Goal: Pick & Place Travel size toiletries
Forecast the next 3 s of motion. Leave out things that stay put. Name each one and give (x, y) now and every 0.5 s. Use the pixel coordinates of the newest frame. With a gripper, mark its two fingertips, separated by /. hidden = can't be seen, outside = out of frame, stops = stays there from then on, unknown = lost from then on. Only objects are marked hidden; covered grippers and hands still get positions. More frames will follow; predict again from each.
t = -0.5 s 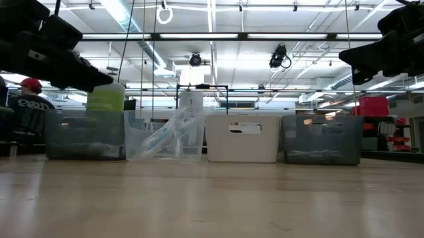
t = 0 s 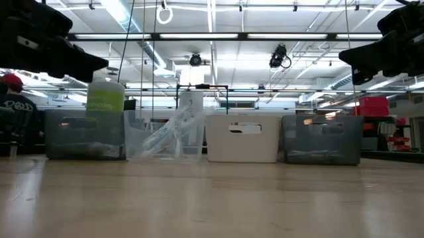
robot's left gripper: (106, 66)/(106, 66) (104, 52)/(103, 51) stops

